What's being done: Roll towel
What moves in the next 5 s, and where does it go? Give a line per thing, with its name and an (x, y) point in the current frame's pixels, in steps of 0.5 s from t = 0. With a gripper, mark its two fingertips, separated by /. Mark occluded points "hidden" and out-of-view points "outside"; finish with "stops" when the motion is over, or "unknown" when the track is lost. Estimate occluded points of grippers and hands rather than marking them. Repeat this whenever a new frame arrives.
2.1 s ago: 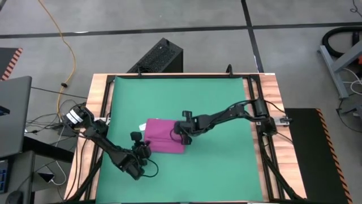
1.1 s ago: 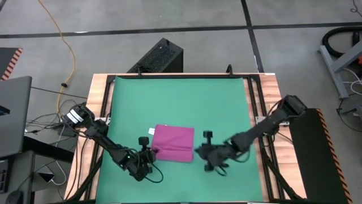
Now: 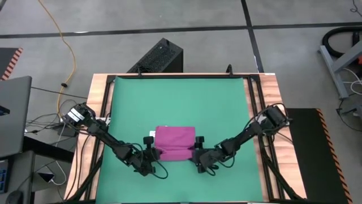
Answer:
magenta towel: (175, 143) (175, 143) (174, 142) (174, 143) (174, 143) (174, 143) (176, 147) (178, 146) (182, 147) (181, 144) (180, 143)
robot's left gripper: (161, 153)/(161, 153) (161, 153)/(161, 153) (160, 153)/(160, 153) (160, 153)/(160, 153) (160, 154)/(160, 154) (160, 155)/(160, 155) (160, 157)/(160, 157) (162, 161)/(162, 161) (164, 165)/(164, 165) (166, 169)/(166, 169) (167, 161)/(167, 161)
robot's right gripper: (190, 158)/(190, 147) (192, 157)/(191, 147) (192, 161)/(190, 150) (190, 159)/(189, 149) (192, 157)/(191, 147) (192, 152)/(192, 150) (194, 159)/(194, 158) (194, 154)/(195, 153) (195, 155)/(196, 155) (195, 150)/(195, 150) (194, 149)/(195, 149)

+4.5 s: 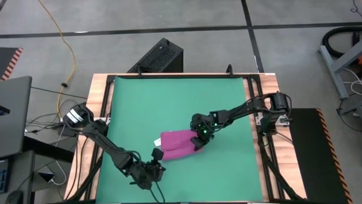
magenta towel: (181, 144) (180, 143) (180, 140) (181, 139) stops
robot's left gripper: (166, 169)/(166, 169) (167, 161)/(167, 161) (168, 158)/(168, 158) (167, 153)/(167, 153) (168, 146)/(168, 146) (166, 144)/(166, 144) (165, 144)/(165, 144) (164, 145)/(164, 145) (164, 145)/(164, 145) (164, 145)/(164, 145) (168, 146)/(168, 146)
robot's right gripper: (195, 150)/(195, 150) (194, 149)/(195, 149) (194, 146)/(194, 146) (194, 146)/(194, 146) (194, 146)/(194, 146) (193, 146)/(194, 145) (195, 146)/(196, 143) (202, 138)/(204, 135) (195, 138)/(195, 135) (194, 142)/(194, 141) (194, 143)/(194, 142)

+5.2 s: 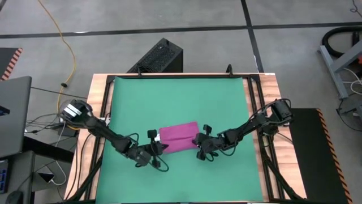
magenta towel: (180, 137) (180, 137) (180, 137) (180, 137) (180, 136) (180, 136) (180, 136) (180, 137) (179, 142) (179, 146) (178, 147)
robot's left gripper: (169, 145)/(169, 145) (169, 145)/(169, 145) (167, 145)/(167, 145) (166, 146)/(166, 146) (165, 146)/(165, 146) (165, 146)/(165, 146) (165, 146)/(165, 146) (165, 146)/(165, 146) (166, 154)/(166, 154) (166, 159)/(166, 159) (162, 161)/(162, 161)
robot's right gripper: (194, 143)/(194, 142) (193, 143)/(194, 142) (195, 145)/(195, 143) (198, 151)/(196, 142) (198, 144)/(196, 136) (198, 142)/(196, 134) (198, 141)/(197, 134) (198, 139)/(198, 138) (197, 147)/(197, 146) (196, 139)/(196, 139) (196, 143)/(196, 143)

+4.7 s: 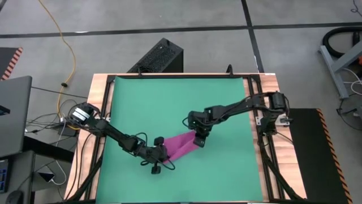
magenta towel: (179, 146) (177, 147) (177, 147) (177, 146) (176, 142) (175, 140) (175, 138) (176, 136) (177, 135) stops
robot's left gripper: (166, 159)/(166, 159) (161, 158)/(161, 158) (167, 171)/(167, 171) (166, 162)/(166, 162) (165, 161)/(165, 161) (163, 153)/(163, 153) (161, 145)/(161, 145) (162, 140)/(162, 140) stops
robot's right gripper: (197, 141)/(197, 140) (196, 143)/(196, 142) (195, 143)/(195, 142) (193, 145)/(193, 145) (191, 142)/(191, 141) (191, 140)/(191, 140) (191, 140)/(191, 140) (193, 138)/(193, 138) (192, 136)/(193, 135) (194, 131)/(194, 129) (196, 125)/(196, 123)

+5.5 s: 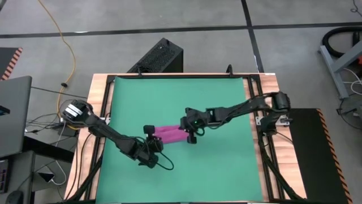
robot's left gripper: (162, 138)/(162, 138) (162, 139)/(162, 139) (160, 134)/(160, 134) (158, 128)/(158, 128) (158, 129)/(158, 129) (161, 129)/(161, 129) (162, 128)/(162, 128) (164, 130)/(164, 130) (167, 132)/(167, 132) (164, 128)/(164, 128) (162, 125)/(162, 125)
robot's right gripper: (179, 129)/(179, 129) (180, 134)/(180, 133) (178, 131)/(178, 131) (175, 130)/(175, 129) (183, 138)/(183, 137) (183, 137)/(182, 132) (182, 134)/(181, 127) (177, 129)/(176, 125) (179, 129)/(179, 127) stops

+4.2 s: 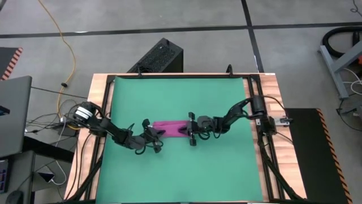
magenta towel: (172, 129) (173, 128) (173, 128) (174, 128) (174, 130) (174, 132) (175, 133) (178, 133) (181, 129) (182, 132) (185, 137)
robot's left gripper: (166, 131)/(166, 131) (163, 126)/(163, 126) (162, 126)/(162, 126) (163, 129)/(163, 129) (163, 129)/(163, 129) (163, 131)/(163, 131) (167, 140)/(167, 140) (166, 139)/(166, 139) (169, 141)/(169, 141) (173, 138)/(173, 138) (175, 137)/(175, 137)
robot's right gripper: (178, 130)/(178, 129) (179, 131)/(179, 129) (176, 133)/(176, 131) (185, 142)/(184, 137) (187, 138)/(186, 130) (186, 137)/(187, 131) (190, 138)/(190, 137) (193, 139)/(193, 139) (194, 137)/(195, 137) (195, 141)/(195, 141) (198, 146)/(198, 145)

